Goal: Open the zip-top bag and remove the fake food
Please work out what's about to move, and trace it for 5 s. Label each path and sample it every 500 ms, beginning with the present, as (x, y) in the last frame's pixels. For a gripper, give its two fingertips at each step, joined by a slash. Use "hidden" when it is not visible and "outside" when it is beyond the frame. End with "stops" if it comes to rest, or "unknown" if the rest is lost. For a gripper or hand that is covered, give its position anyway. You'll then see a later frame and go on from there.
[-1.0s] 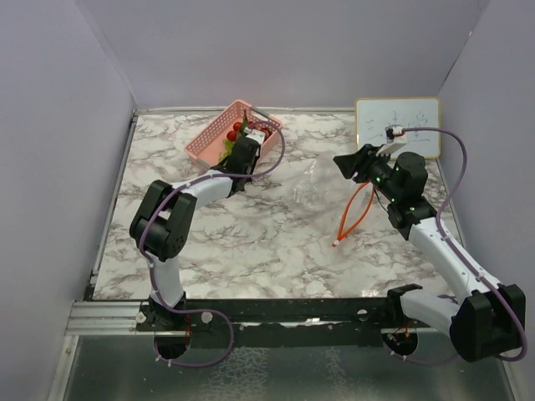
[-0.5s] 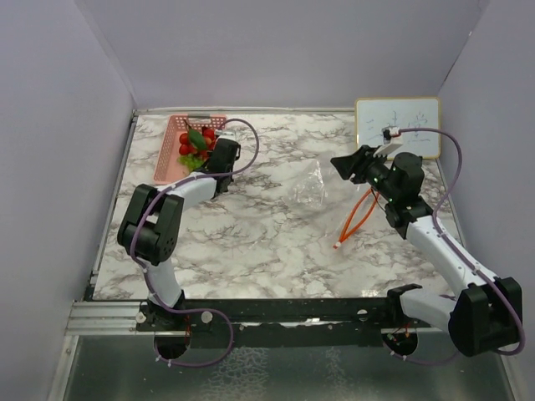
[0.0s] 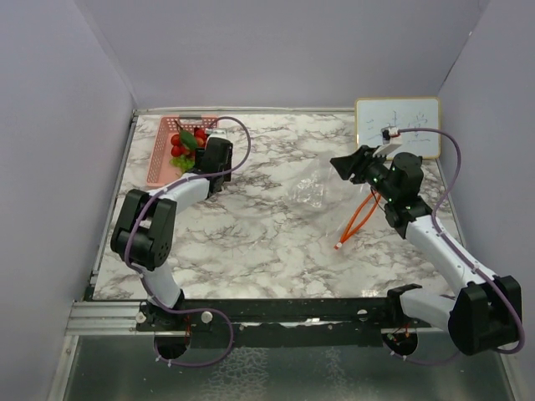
robot's left gripper: (204, 170)/(221, 171) (188, 162)/(218, 158) (177, 200)/(206, 195) (166, 198)/(195, 196) (162, 189)/(191, 187) stops
robot's right gripper: (333, 159)/(341, 159) (348, 164)/(363, 164) (357, 183)/(377, 182) (352, 188)/(380, 186) stops

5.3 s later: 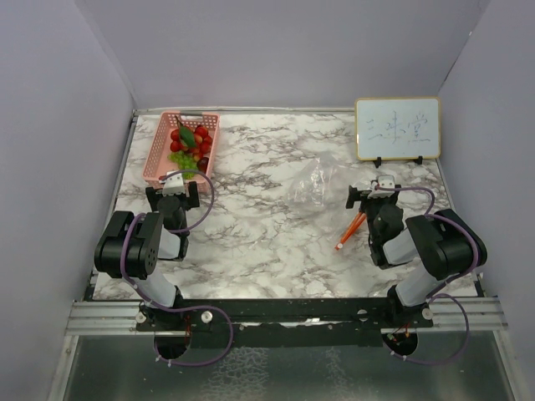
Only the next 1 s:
robot's right gripper: (351, 185)/(380, 182) (351, 184)/(380, 182) (349, 195)/(378, 191)

